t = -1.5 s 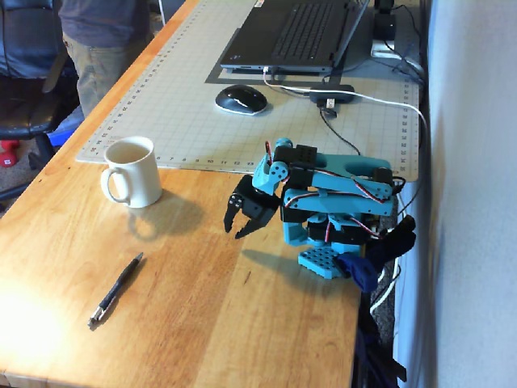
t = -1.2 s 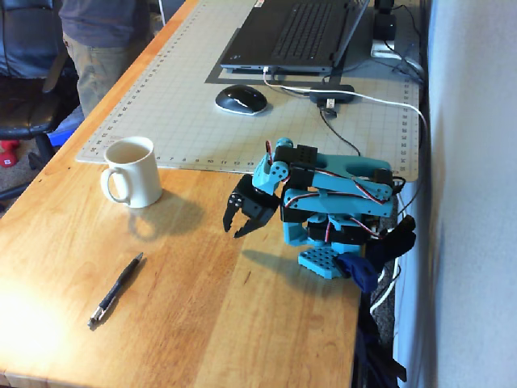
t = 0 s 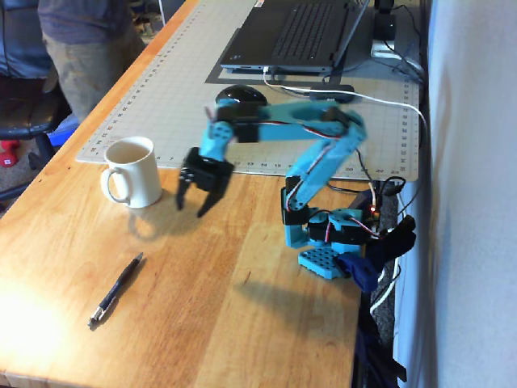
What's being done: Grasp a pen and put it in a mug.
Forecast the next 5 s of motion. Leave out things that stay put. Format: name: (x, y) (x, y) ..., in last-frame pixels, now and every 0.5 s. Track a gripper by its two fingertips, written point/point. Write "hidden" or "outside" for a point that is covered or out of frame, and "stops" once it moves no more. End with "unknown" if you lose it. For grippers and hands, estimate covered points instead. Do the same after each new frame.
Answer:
black and silver pen: (115, 290) (115, 290) (115, 290) (115, 290) (115, 290) (116, 290) (117, 291) (115, 287) (72, 221) (39, 151) (62, 119)
black robot gripper: (180, 209)/(198, 217) (131, 245)/(151, 257) (93, 274)/(114, 288) (99, 273)/(118, 287) (103, 275)/(122, 290) (108, 281)/(122, 293) (112, 287)/(121, 295) (111, 285)/(118, 292) (70, 221)/(74, 225) (34, 148)/(34, 153) (57, 116)/(56, 121)

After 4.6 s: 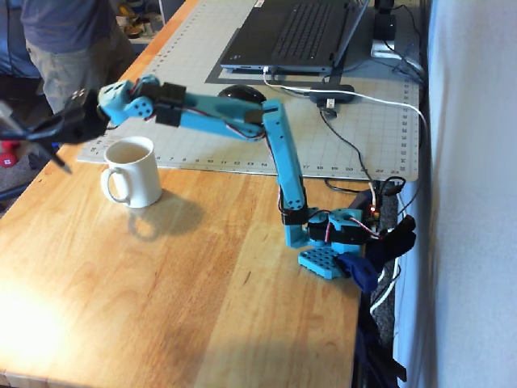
black and silver pen: (33, 137) (69, 114) (105, 92) (114, 92) (113, 117) (114, 127) hidden (129, 157) stops
black robot gripper: (27, 133)/(26, 138) (65, 111)/(63, 116) (103, 90)/(100, 94) (113, 91)/(109, 95) (114, 115)/(108, 120) (118, 123)/(109, 130) (123, 112)/(111, 121) (133, 108)/(130, 115) (180, 171)/(182, 176) (215, 215)/(217, 220) (224, 221)/(226, 225)

